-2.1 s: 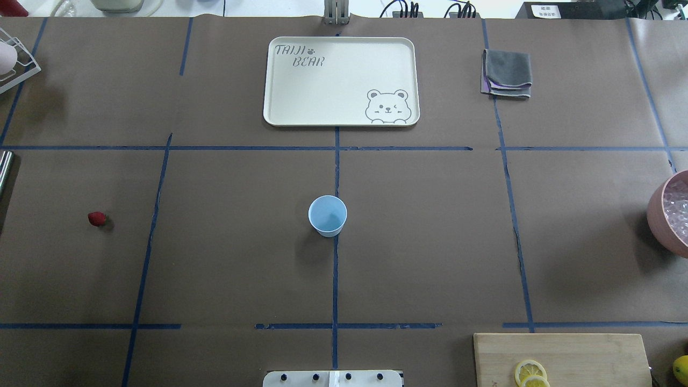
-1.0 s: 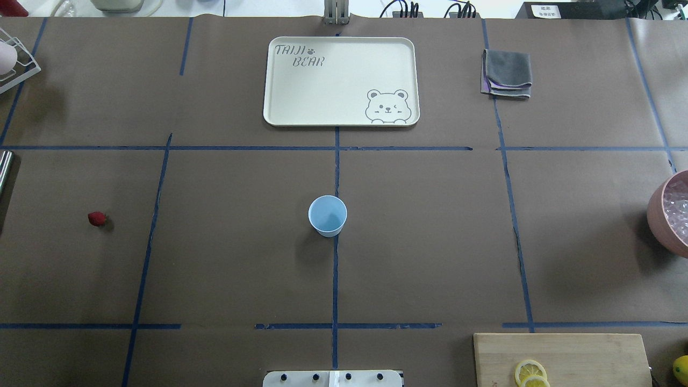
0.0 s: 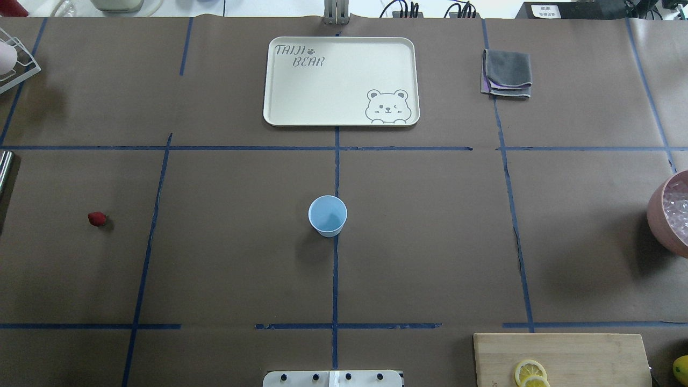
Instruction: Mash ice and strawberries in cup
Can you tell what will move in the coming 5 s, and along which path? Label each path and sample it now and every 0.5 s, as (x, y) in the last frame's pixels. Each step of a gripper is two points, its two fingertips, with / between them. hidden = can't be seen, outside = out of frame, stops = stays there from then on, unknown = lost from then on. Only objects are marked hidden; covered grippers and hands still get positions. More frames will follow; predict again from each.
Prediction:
clear ice cube: (683, 213) (683, 213) (683, 213) (683, 213) (683, 213) (685, 209) hidden (626, 127) (537, 129) (422, 167) hidden
robot's right gripper: outside (680, 204)/outside (677, 210)/outside (679, 213)/outside (683, 213)/outside (684, 211)/outside outside (644, 131)/(656, 125) (524, 131)/(537, 127) (412, 163)/(427, 161) (335, 207)/(349, 206)

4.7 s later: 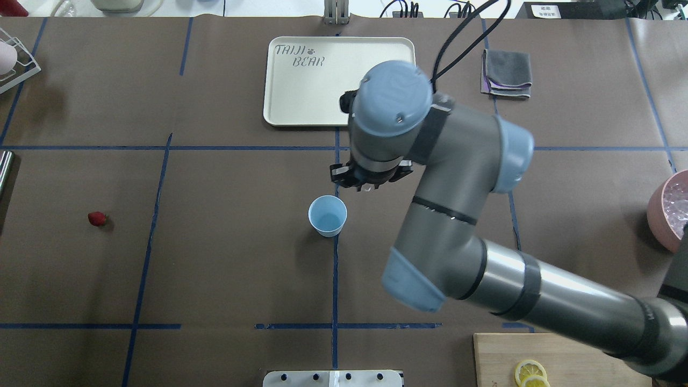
clear ice cube: (367, 187) hidden hidden (331, 219) stops
robot's right gripper: (364, 186)/(378, 184) (329, 218)/(343, 217) (325, 221)/(339, 219) (312, 220)/(343, 217) (333, 192)/(376, 187) (467, 160)/(507, 146) (596, 168)/(631, 149) (677, 202)/outside (684, 216)/outside (683, 219)/outside (683, 231)/outside

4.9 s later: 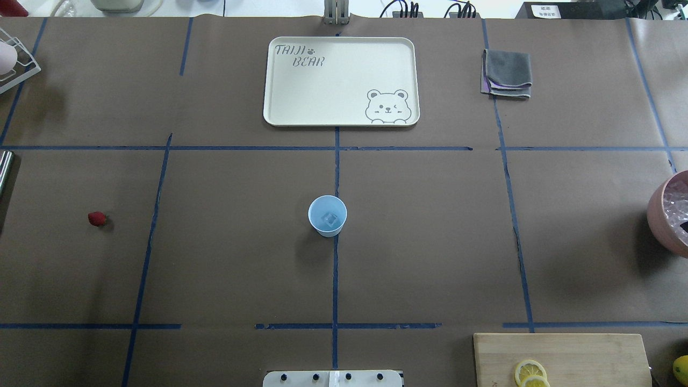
clear ice cube: hidden hidden hidden hidden (673, 162) (595, 158) (454, 154) (369, 184) (326, 212) hidden (324, 224)
robot's right gripper: (683, 229)/outside (684, 234)/outside (687, 231)/outside outside (686, 195)/outside (605, 161)/(614, 159) (456, 168)/(466, 166) (366, 186)/(377, 183) (322, 214)/(332, 212) (316, 220)/(329, 217) (311, 209)/(350, 201)

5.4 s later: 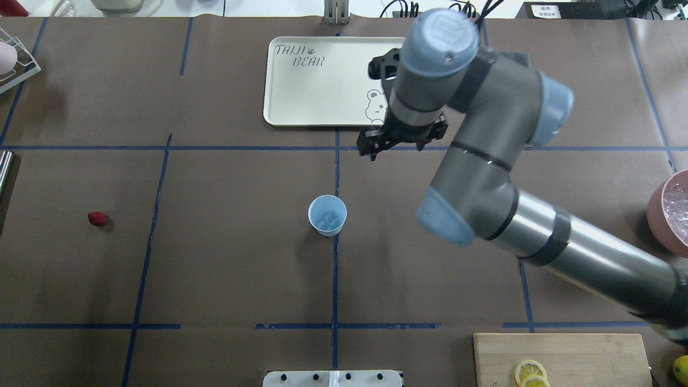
robot's right gripper: (373, 159)/(416, 149) (518, 125)/(555, 110) (646, 159)/(675, 139) outside outside outside outside outside outside (652, 140)/(663, 135) (514, 152)/(525, 149)

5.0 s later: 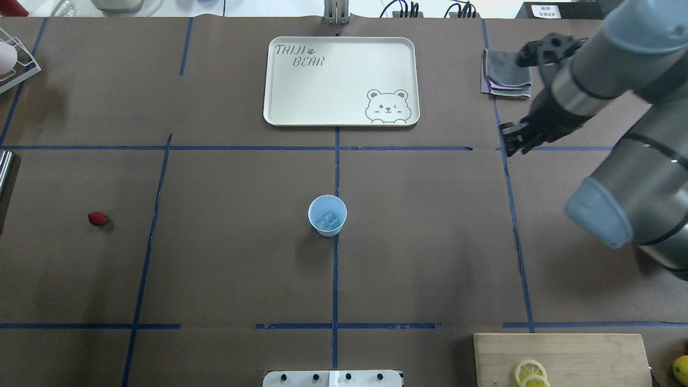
clear ice cube: (505, 148) (396, 175) (332, 201) (330, 214) stops
robot's left gripper: outside outside outside outside outside outside outside outside outside outside (39, 174)/(79, 181)
robot's right gripper: (509, 153)/(521, 150) (376, 175)/(387, 175) (323, 201)/(335, 202) (319, 211)/(333, 211) (301, 205)/(345, 205) (359, 151)/(403, 150) (503, 111)/(543, 102) (663, 104)/outside outside outside outside

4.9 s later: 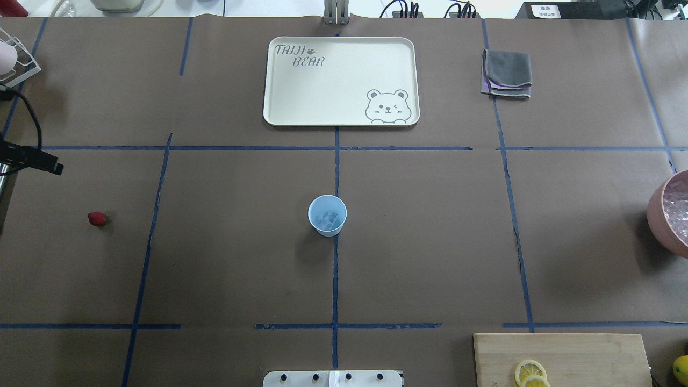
red strawberry: (98, 218) (98, 218) (98, 218) (98, 218) (103, 216) (116, 211) (165, 201) (243, 199) (309, 198) (324, 200) (333, 212)
robot's left gripper: (20, 163)/(59, 170) (69, 199)/(108, 205) (75, 213)/(113, 220) (80, 216)/(113, 221) (96, 217)/(108, 219) (107, 214)/(120, 217) (156, 197)/(171, 199) (236, 199)/(252, 199) (304, 200)/(319, 198) (317, 200)/(334, 198) (301, 195)/(343, 191)

